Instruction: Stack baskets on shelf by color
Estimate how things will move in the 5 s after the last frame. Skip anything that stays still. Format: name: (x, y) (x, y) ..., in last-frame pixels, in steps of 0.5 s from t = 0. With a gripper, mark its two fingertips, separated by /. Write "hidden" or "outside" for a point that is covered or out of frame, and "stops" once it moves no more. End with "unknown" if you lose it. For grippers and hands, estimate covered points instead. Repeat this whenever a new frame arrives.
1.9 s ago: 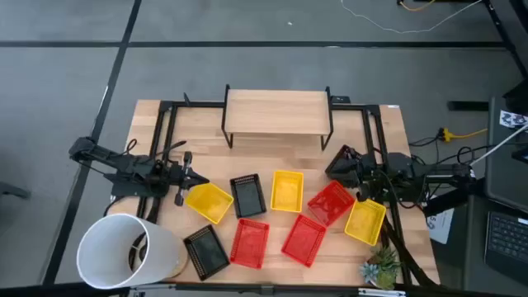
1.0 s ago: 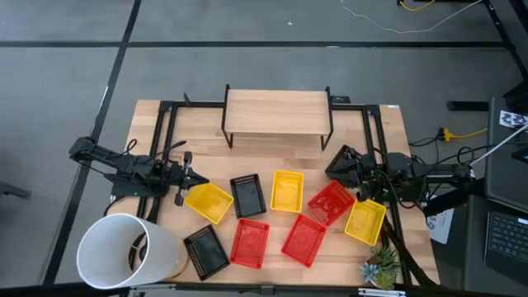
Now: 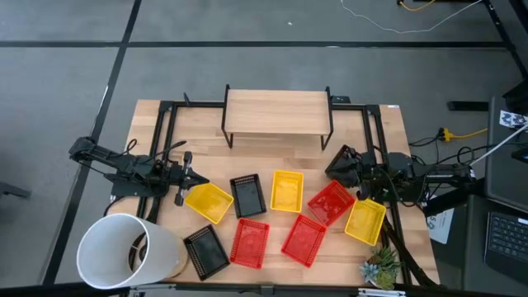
yellow basket: (209, 201) (209, 201) (209, 201) (209, 201) (209, 201) (211, 199) (214, 196) (216, 194) (218, 186) (219, 177) (220, 168)
black basket: (248, 196) (248, 196) (248, 196) (248, 196) (248, 196) (250, 195) (252, 195) (254, 195) (255, 190) (256, 184) (257, 179)
black basket: (206, 252) (206, 252) (206, 252) (206, 252) (206, 252) (208, 248) (211, 243) (213, 238) (215, 228) (217, 216) (219, 204)
red basket: (249, 243) (249, 243) (249, 243) (249, 243) (249, 243) (250, 243) (252, 243) (254, 243) (258, 243) (263, 244) (267, 245)
robot's left gripper: (210, 181)/(210, 181) (207, 177)/(207, 177) (206, 186)/(206, 186) (208, 196)/(208, 196) (221, 186)/(221, 186) (212, 210)/(212, 210) (205, 234)/(205, 234) (214, 234)/(214, 234) (218, 195)/(218, 195) (224, 188)/(224, 188) (228, 184)/(228, 184)

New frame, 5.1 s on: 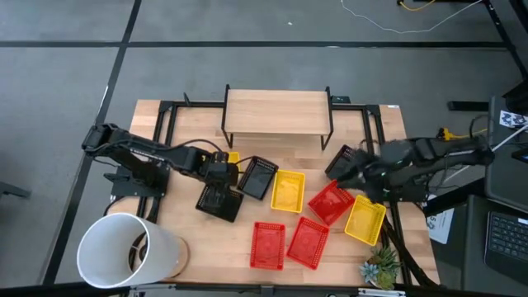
yellow basket: (365, 220) (365, 220) (365, 220) (365, 220) (367, 216) (351, 190) (321, 145) (315, 113) (314, 108) stops
robot's left gripper: (228, 183)/(228, 183) (230, 175)/(230, 175) (231, 176)/(231, 176) (233, 176)/(233, 176) (233, 176)/(233, 176) (224, 180)/(224, 181) (215, 182)/(215, 182) (221, 183)/(221, 183) stops
robot's right gripper: (336, 190)/(335, 185) (350, 221)/(352, 215) (349, 235)/(352, 229) (352, 238)/(355, 232) (356, 242)/(356, 242) (328, 210)/(328, 210) (305, 151)/(305, 151) (305, 132)/(305, 132) (305, 127)/(305, 127) (306, 128)/(306, 126) (305, 127)/(306, 122)

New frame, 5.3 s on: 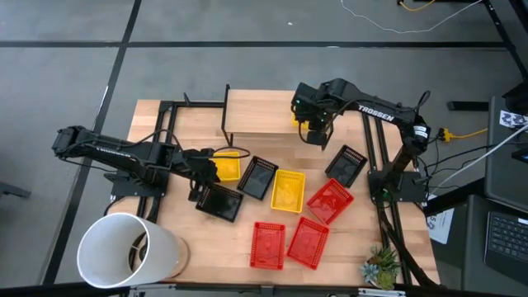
yellow basket: (288, 191) (288, 191) (288, 191) (288, 191) (288, 192) (288, 194) (288, 193) (291, 172) (296, 138) (301, 119) (306, 110)
robot's right gripper: (314, 128)/(314, 123) (321, 127)/(322, 122) (326, 151)/(328, 147) (289, 198)/(290, 193) (292, 209)/(292, 204) (290, 217)/(290, 212) (290, 217)/(291, 213) (289, 212)/(289, 212) (296, 172)/(296, 172) (322, 117)/(322, 117) (316, 114)/(316, 114)

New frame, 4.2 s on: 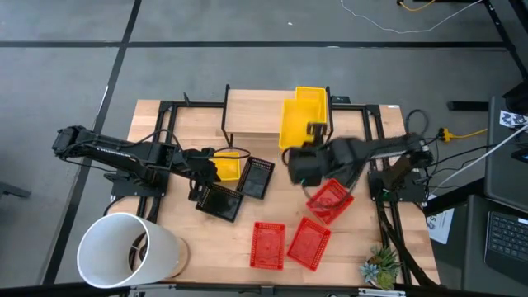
yellow basket: (220, 167) (220, 167) (220, 167) (220, 167) (220, 167) (221, 167) (232, 167) (247, 166) (261, 166) stops
yellow basket: (298, 125) (303, 116) (308, 107) stops
black basket: (256, 177) (256, 177) (256, 177) (256, 177) (256, 177) (256, 177) (265, 179) (280, 181) (295, 182) stops
robot's left gripper: (221, 180)/(221, 180) (215, 176)/(215, 176) (216, 174)/(216, 174) (216, 173)/(216, 173) (216, 173)/(216, 173) (214, 178)/(214, 178) (196, 168)/(196, 168) (239, 182)/(239, 182) (211, 188)/(211, 188) stops
robot's right gripper: (303, 147)/(303, 147) (319, 112)/(319, 112) (314, 118)/(314, 118) (315, 121)/(315, 118) (315, 119)/(316, 114) (327, 156)/(327, 151) (322, 187)/(321, 182) (310, 187)/(310, 180) (274, 198)/(274, 192) (250, 186)/(251, 181) (254, 184)/(255, 180)

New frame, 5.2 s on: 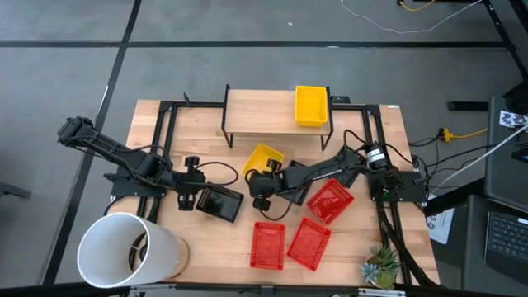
yellow basket: (262, 165) (258, 169) (267, 153) (297, 112) (315, 94) (313, 101) (312, 106) stops
robot's right gripper: (258, 186)/(260, 181) (260, 191)/(260, 191) (272, 184)/(272, 184) (315, 125)/(315, 125) (318, 115)/(318, 115) (318, 120)/(318, 120) (319, 121)/(320, 116) (326, 133)/(328, 128) (348, 184)/(350, 181) (329, 183)/(332, 180) (318, 193)/(320, 189)

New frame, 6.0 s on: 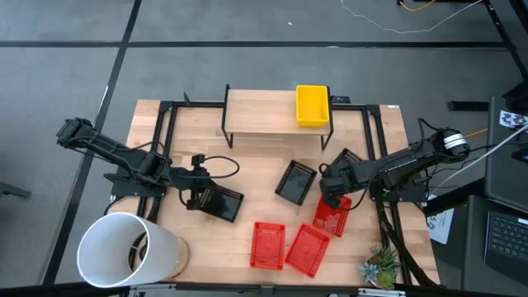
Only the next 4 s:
black basket: (345, 169) (331, 156) (303, 129) (281, 107) stops
robot's right gripper: (334, 189)/(336, 186) (331, 182)/(331, 182) (303, 169)/(303, 169) (277, 126)/(277, 126) (278, 125)/(278, 125) (280, 129)/(280, 125) (279, 131)/(281, 125) (288, 202)/(290, 197) (290, 199)/(291, 194)

